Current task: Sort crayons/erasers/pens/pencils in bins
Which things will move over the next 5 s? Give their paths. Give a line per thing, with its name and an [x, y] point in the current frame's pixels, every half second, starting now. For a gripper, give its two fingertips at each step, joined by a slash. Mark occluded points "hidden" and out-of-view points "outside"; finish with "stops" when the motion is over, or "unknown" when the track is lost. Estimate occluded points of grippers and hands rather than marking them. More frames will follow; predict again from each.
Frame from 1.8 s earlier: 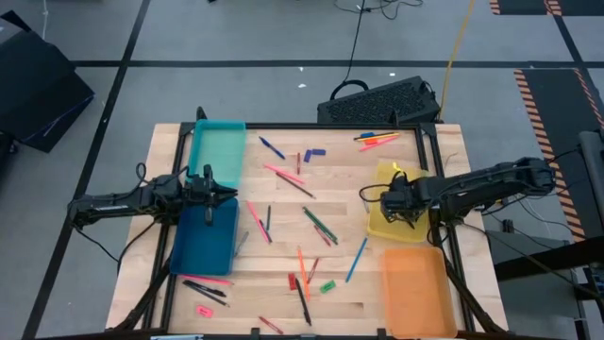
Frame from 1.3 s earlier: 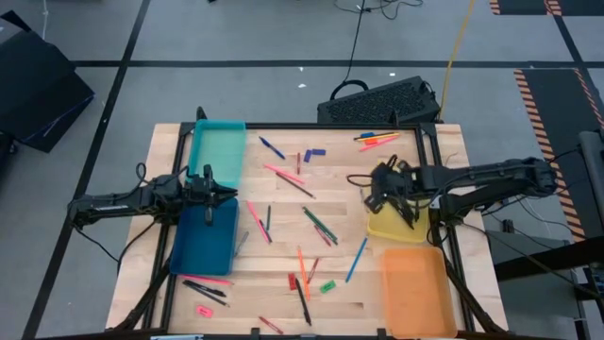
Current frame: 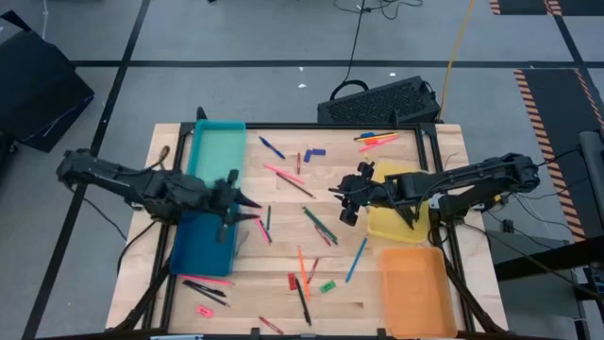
gray crayon: [242, 244] [242, 244] [242, 244] [242, 244] [242, 244] [242, 244] [242, 244] [242, 244] [256, 241] [262, 241] [262, 241]
robot's left gripper: [262, 209]/[261, 218] [235, 263]/[233, 276] [198, 290]/[198, 301] [195, 302]/[194, 313] [211, 298]/[211, 308] [213, 294]/[212, 304] [214, 285]/[214, 294] [211, 292]/[211, 297] [212, 294]/[212, 295] [223, 302]/[223, 304] [262, 299]/[262, 301]
robot's right gripper: [334, 195]/[337, 187] [338, 196]/[341, 188] [331, 225]/[333, 216] [306, 250]/[307, 240] [305, 268]/[305, 258] [303, 281]/[302, 271] [303, 279]/[302, 269] [304, 279]/[304, 268] [305, 278]/[305, 268] [306, 278]/[305, 267] [311, 276]/[310, 266]

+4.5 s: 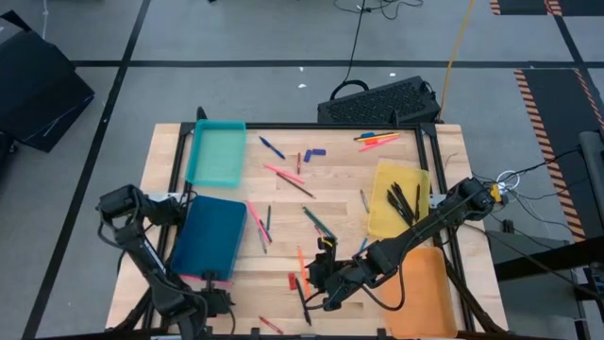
black pen: hidden hidden hidden [323, 236] hidden hidden hidden hidden [396, 198] stops
robot's left gripper: [223, 302]/[223, 304] [262, 299]/[262, 301] [275, 260]/[275, 262] [316, 238]/[316, 241] [324, 227]/[324, 229] [325, 225]/[325, 228] [313, 206]/[313, 217] [281, 184]/[284, 200] [281, 190]/[285, 206] stops
robot's right gripper: [306, 278]/[305, 267] [311, 276]/[310, 266] [329, 262]/[329, 253] [327, 247]/[327, 233] [324, 236]/[325, 222] [320, 224]/[320, 215] [317, 217]/[317, 214] [380, 184]/[381, 183] [395, 191]/[397, 189] [368, 189]/[376, 182] [355, 200]/[359, 192]

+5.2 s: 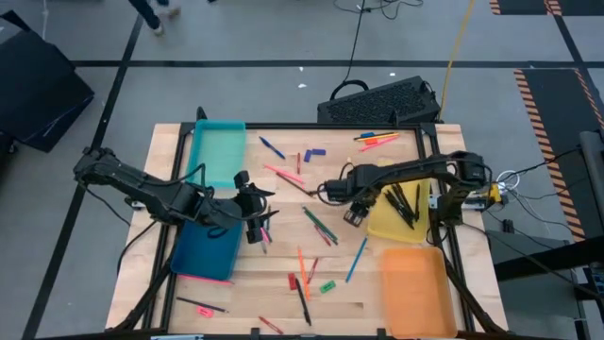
gray crayon: hidden hidden [364, 200] [364, 200] [365, 201] hidden hidden hidden hidden hidden [425, 270]
robot's left gripper: [276, 194]/[280, 210] [275, 193]/[279, 210] [274, 195]/[278, 211] [273, 195]/[277, 211] [272, 195]/[276, 211] [272, 198]/[276, 215] [276, 197]/[280, 214] [285, 203]/[289, 220] [286, 208]/[290, 225] [284, 216]/[286, 233] [277, 222]/[279, 239]
robot's right gripper: [367, 209]/[372, 201] [362, 211]/[366, 204] [358, 197]/[363, 190] [361, 202]/[365, 197] [357, 203]/[358, 202] [335, 218]/[336, 217] [352, 285]/[353, 283] [405, 297]/[406, 296] [407, 286]/[410, 282] [365, 274]/[366, 268] [314, 285]/[312, 279]

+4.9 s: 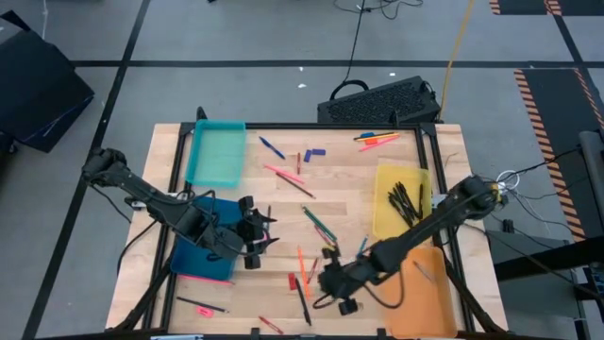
red crayon: [312, 270] hidden hidden hidden hidden hidden hidden hidden [419, 290] stops
robot's left gripper: [277, 221]/[279, 238] [276, 222]/[278, 239] [276, 222]/[278, 238] [278, 222]/[281, 239] [281, 233]/[281, 251] [281, 234]/[281, 252] [282, 233]/[282, 251] stops
robot's right gripper: [319, 288]/[317, 282] [309, 280]/[304, 273] [316, 272]/[313, 268] [318, 271]/[317, 270] [358, 288]/[358, 286] [421, 275]/[421, 273] [405, 276]/[409, 267] [322, 264]/[322, 255] [319, 248]/[322, 241] [322, 242]/[326, 236] [320, 245]/[322, 242]

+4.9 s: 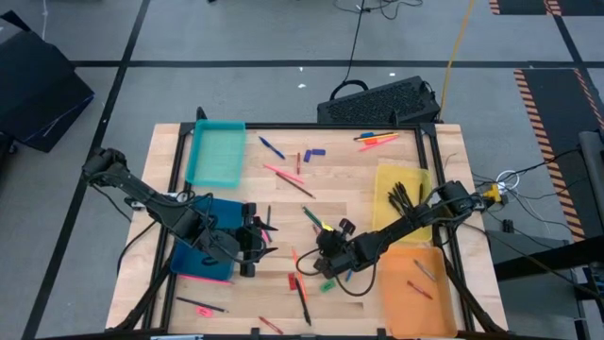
red crayon: [320, 236] [316, 240] [346, 253] [378, 268] hidden hidden hidden [424, 272] stops
red crayon: [271, 325] [271, 325] [271, 325] [271, 325] [271, 325] [271, 325] [271, 325] [271, 325] [271, 325] [271, 325] [282, 289]
robot's left gripper: [278, 231]/[278, 248] [278, 231]/[278, 249] [278, 230]/[278, 248] [278, 230]/[278, 248] [280, 215]/[283, 232] [285, 212]/[287, 229] [274, 231]/[275, 248] [265, 286]/[260, 304] [272, 319]/[264, 334] [275, 320]/[271, 327] [280, 310]/[279, 311]
robot's right gripper: [320, 245]/[323, 241] [321, 244]/[321, 243] [320, 254]/[320, 253] [374, 283]/[373, 282] [426, 301]/[426, 300] [416, 283]/[418, 281] [386, 277]/[390, 270] [325, 284]/[324, 278] [322, 272]/[321, 262] stops

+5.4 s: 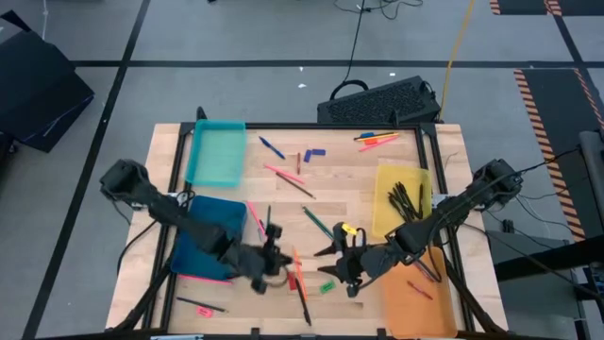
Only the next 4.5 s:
red crayon: [291, 261] [311, 247] [311, 248] [311, 251] [311, 253] [311, 256] [310, 257] [310, 259] hidden hidden
robot's left gripper: [293, 259]/[293, 261] [312, 247]/[311, 248] [314, 248]/[314, 250] [314, 253]/[313, 255] [315, 253]/[314, 255] [314, 256]/[313, 258] [314, 257]/[313, 259] [314, 256]/[308, 270] [288, 242]/[286, 255] [288, 242]/[286, 252]
robot's right gripper: [316, 268]/[314, 255] [320, 263]/[316, 254] [318, 255]/[316, 249] [315, 250]/[314, 246] [315, 260]/[314, 256] [315, 263]/[314, 259] [314, 262]/[314, 261] [314, 262]/[314, 261] [328, 273]/[327, 272] [369, 276]/[369, 275]

